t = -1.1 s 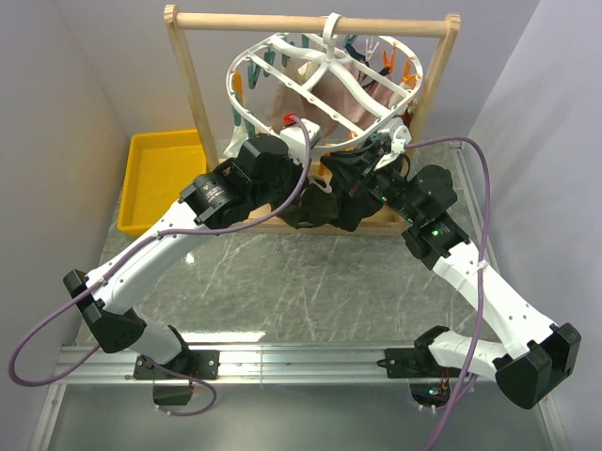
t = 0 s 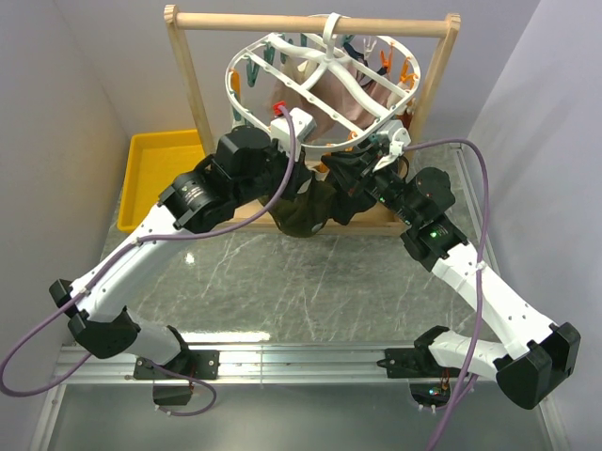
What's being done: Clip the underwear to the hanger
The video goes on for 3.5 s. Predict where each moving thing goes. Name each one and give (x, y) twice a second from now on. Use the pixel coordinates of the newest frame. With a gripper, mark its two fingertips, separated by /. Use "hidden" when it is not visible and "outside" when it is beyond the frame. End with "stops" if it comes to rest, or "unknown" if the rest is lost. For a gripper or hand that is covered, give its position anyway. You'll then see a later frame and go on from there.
robot's left gripper: (310, 174)/(310, 174) (309, 168)/(309, 168) (311, 165)/(311, 165) (309, 164)/(309, 164) (309, 174)/(314, 178) (295, 172)/(322, 199) (199, 146)/(233, 152) (172, 210)/(207, 210)
robot's right gripper: (324, 155)/(326, 153) (324, 156)/(326, 154) (320, 159)/(328, 152) (316, 164)/(331, 152) (318, 175)/(339, 155) (339, 200)/(361, 176) (365, 207)/(393, 187) (389, 229)/(420, 220)

